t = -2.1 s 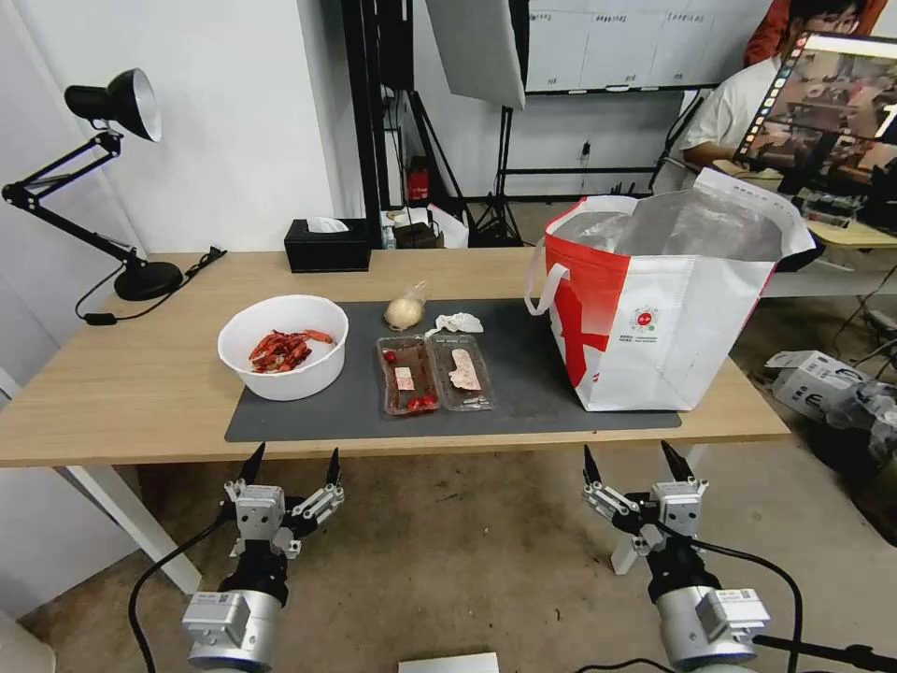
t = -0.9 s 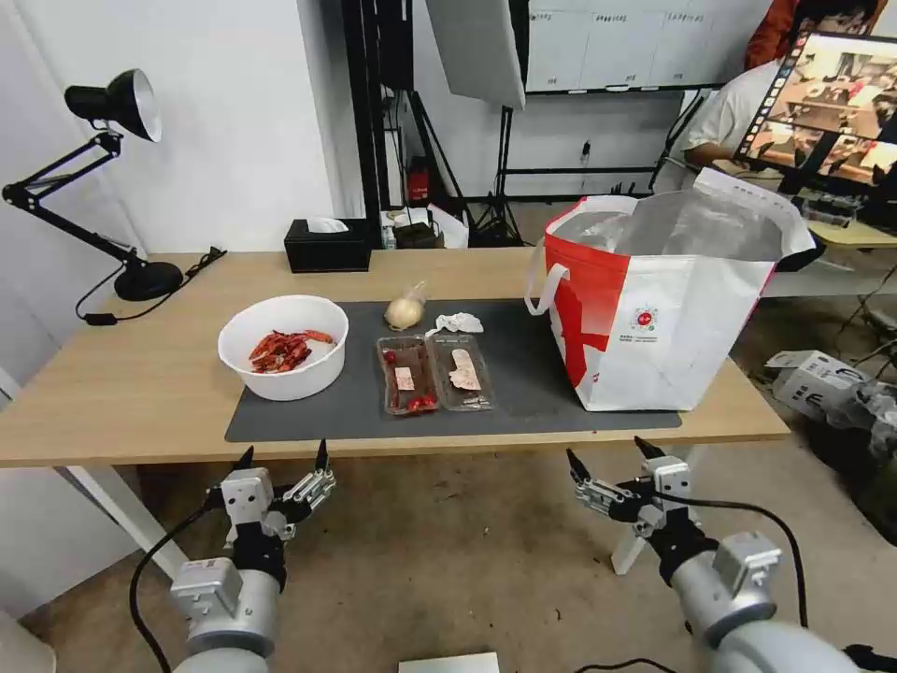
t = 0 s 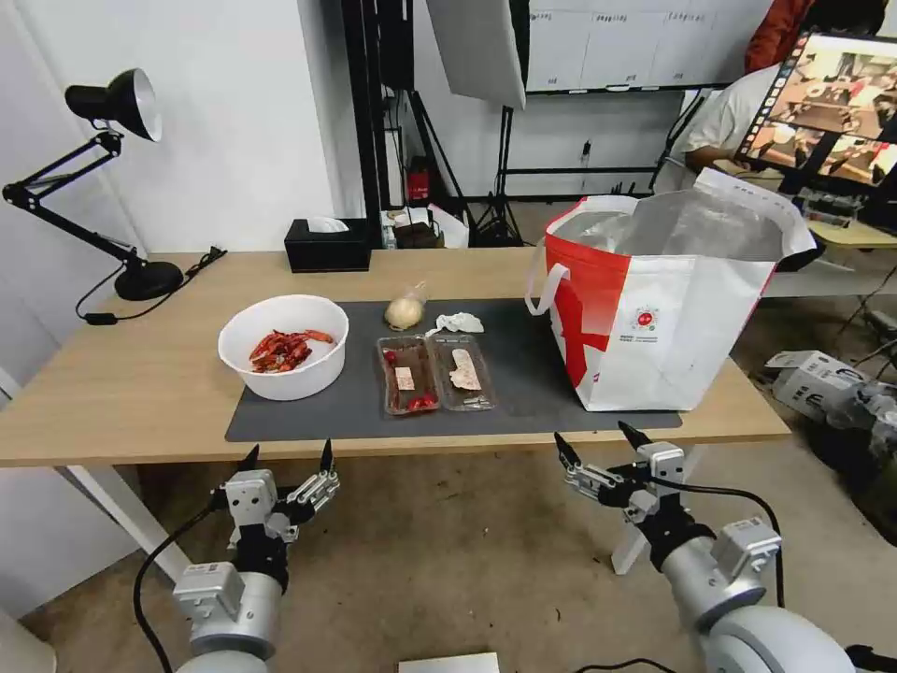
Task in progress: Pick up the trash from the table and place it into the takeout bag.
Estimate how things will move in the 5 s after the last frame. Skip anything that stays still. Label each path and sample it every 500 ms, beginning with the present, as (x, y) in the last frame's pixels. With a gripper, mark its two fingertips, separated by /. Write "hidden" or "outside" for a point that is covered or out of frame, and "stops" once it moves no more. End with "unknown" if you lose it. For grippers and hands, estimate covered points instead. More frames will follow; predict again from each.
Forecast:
clear plastic clamshell container: (435, 373) (435, 373) (435, 373) (435, 373) (435, 373) (435, 373) (435, 373) (435, 373) (434, 370) (428, 364) (419, 359)
robot's left gripper: (255, 450)/(329, 443) (244, 456)/(320, 448) (239, 462)/(315, 454) (236, 466)/(312, 458) (232, 469)/(308, 460) stops
robot's right gripper: (622, 425)/(558, 435) (561, 408)/(521, 387) (490, 424)/(468, 380) (477, 420)/(455, 375) (471, 418)/(449, 372) (461, 418)/(441, 371) (457, 417)/(437, 370) (458, 415)/(438, 367) (458, 405)/(438, 358) (467, 377)/(438, 338) (462, 358)/(431, 322)

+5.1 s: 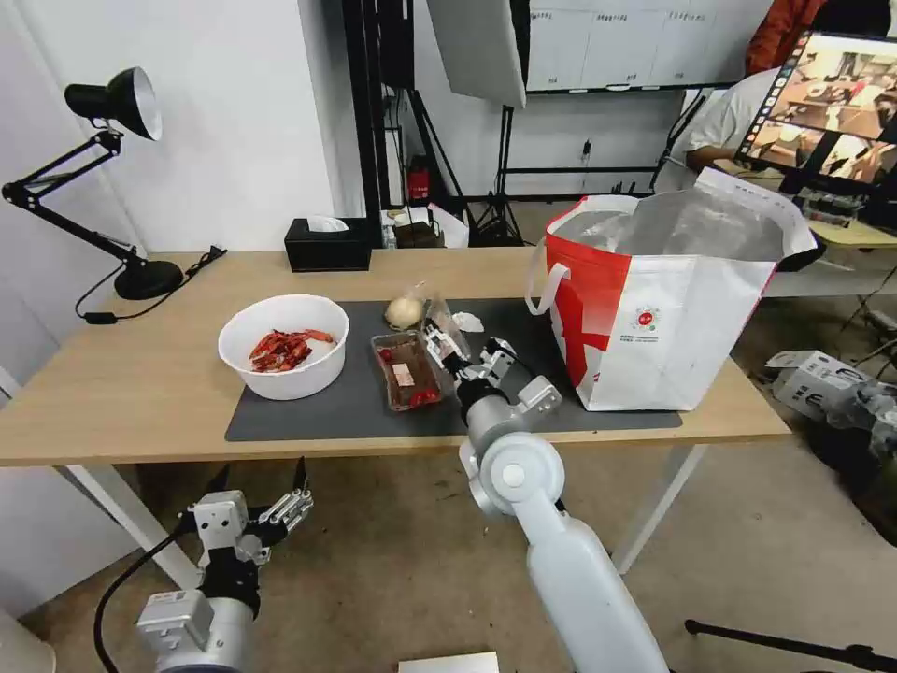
clear plastic clamshell container: (418, 357) (405, 366) (406, 367) (408, 369) (408, 369) (408, 369) (405, 369) (395, 369) (401, 369) stops
robot's left gripper: (226, 469)/(303, 460) (224, 468)/(300, 458) (225, 464)/(300, 455) (222, 463)/(297, 453) (222, 462)/(297, 451) (228, 463)/(302, 454) (244, 454)/(311, 440) (255, 442)/(315, 425) (266, 435)/(322, 416) (310, 428)/(345, 395) (336, 402)/(360, 364)
robot's right gripper: (459, 355)/(426, 320) (403, 375)/(373, 336) (415, 358)/(381, 325) (420, 286)/(376, 304) (408, 293)/(381, 312) (393, 323)/(387, 328) (387, 339)/(387, 339) (371, 346)/(371, 346) (386, 348)/(386, 348) (392, 350)/(392, 350) (397, 347)/(397, 348)

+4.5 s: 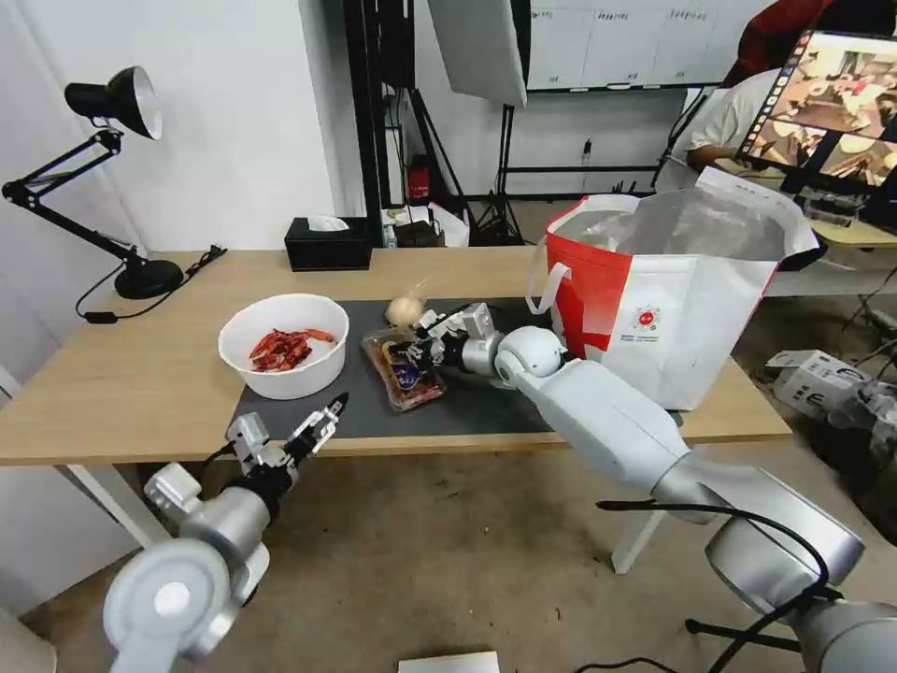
clear plastic clamshell container: (404, 369) (405, 369) (407, 369) (408, 369) (408, 369) (408, 369) (408, 369) (409, 368) (411, 367) (409, 360) (405, 338)
robot's left gripper: (310, 428)/(345, 395) (336, 402)/(360, 364) (344, 395)/(368, 358) (355, 389)/(381, 353) (367, 394)/(397, 361) (375, 398)/(405, 365) (379, 402)/(410, 369) (393, 396)/(415, 372) (405, 386)/(408, 383) (405, 382)/(405, 381) (397, 358)/(397, 358)
robot's right gripper: (392, 350)/(392, 350) (397, 347)/(397, 348) (394, 342)/(394, 342) (393, 341)/(393, 341) (394, 340)/(394, 340) (395, 343)/(394, 343) (396, 346)/(396, 346) (398, 345)/(398, 345) (399, 345)/(399, 345) (405, 337)/(405, 337) (453, 305)/(437, 312)

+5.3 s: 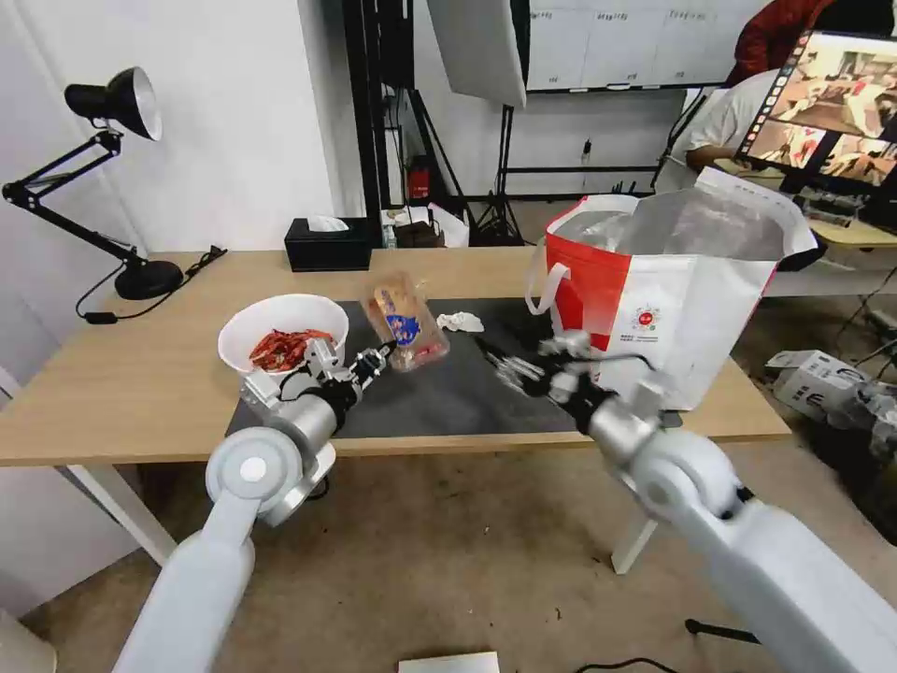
clear plastic clamshell container: (405, 323) (469, 227) (540, 140) (624, 168) (639, 178) hidden hidden hidden hidden hidden hidden
robot's left gripper: (394, 340)/(394, 339) (432, 246)/(432, 245) (544, 171)/(544, 171) (610, 207)/(611, 207) (614, 216)/(619, 216) (585, 217)/(629, 216) (514, 239)/(578, 234) (377, 327)/(436, 329) (301, 429)/(364, 429) (295, 468)/(356, 467) (295, 473)/(356, 471)
robot's right gripper: (517, 333)/(483, 347) (567, 440)/(511, 462) (563, 486)/(504, 509) (564, 487)/(505, 510) (564, 487)/(506, 509) (565, 485)/(506, 508) (583, 472)/(522, 492) (585, 465)/(523, 486) (609, 465)/(545, 482) (605, 484)/(543, 501) (602, 483)/(541, 501)

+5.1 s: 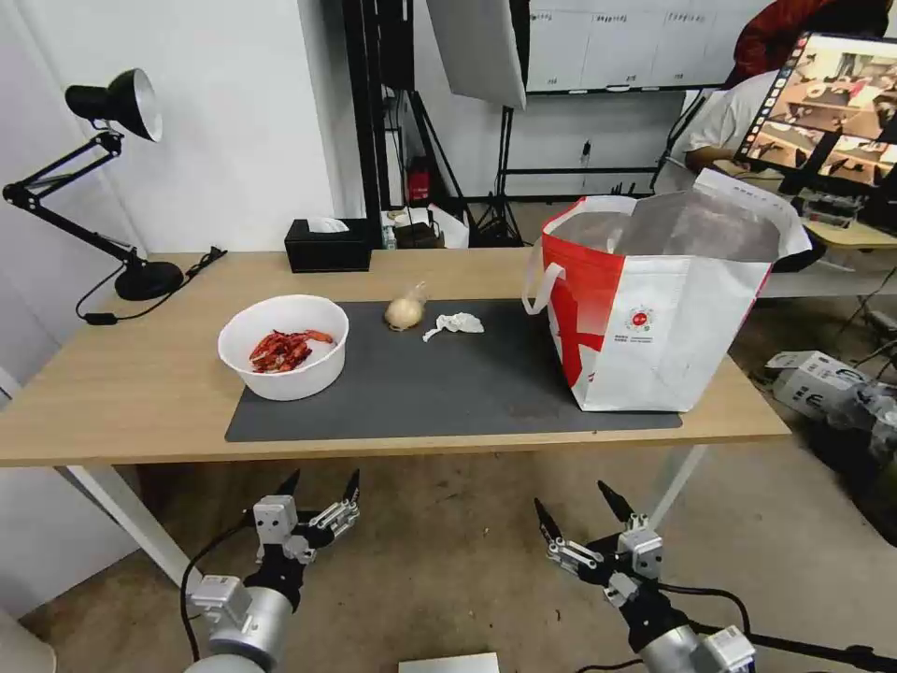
crumpled white tissue: (457, 324) (457, 324) (457, 324) (457, 324) (457, 324) (457, 324) (456, 323) (453, 317) (462, 296) (514, 240) (583, 192)
robot's right gripper: (600, 484)/(539, 502) (573, 447)/(515, 467) (522, 357)/(472, 377) (488, 301)/(437, 311) (490, 300)/(441, 306) (485, 313)/(439, 317) (481, 314)/(442, 316) (464, 322)/(450, 323) (457, 298)/(457, 298) (508, 231)/(507, 231) (597, 189)/(597, 189)

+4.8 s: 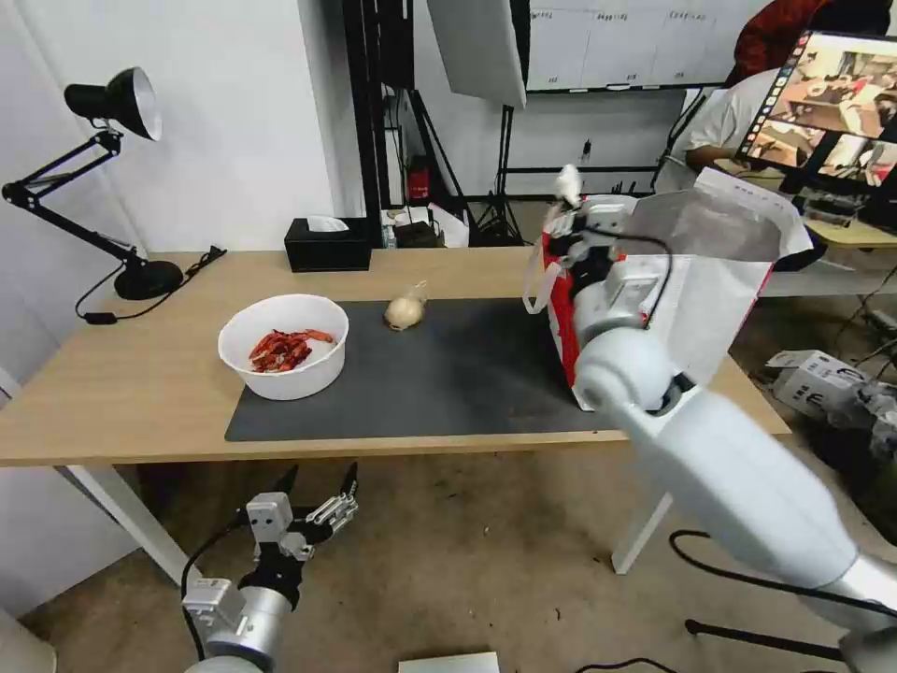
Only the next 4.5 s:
crumpled white tissue: (568, 188) (607, 198) (617, 205) hidden hidden hidden hidden hidden hidden hidden
robot's right gripper: (581, 188)/(581, 188) (606, 202)/(603, 202) (634, 205)/(593, 201) (655, 214)/(588, 207) (641, 206)/(574, 201) (606, 335)/(540, 350) (596, 453)/(531, 469) (591, 469)/(526, 484) (588, 472)/(524, 487) (576, 432)/(514, 448)

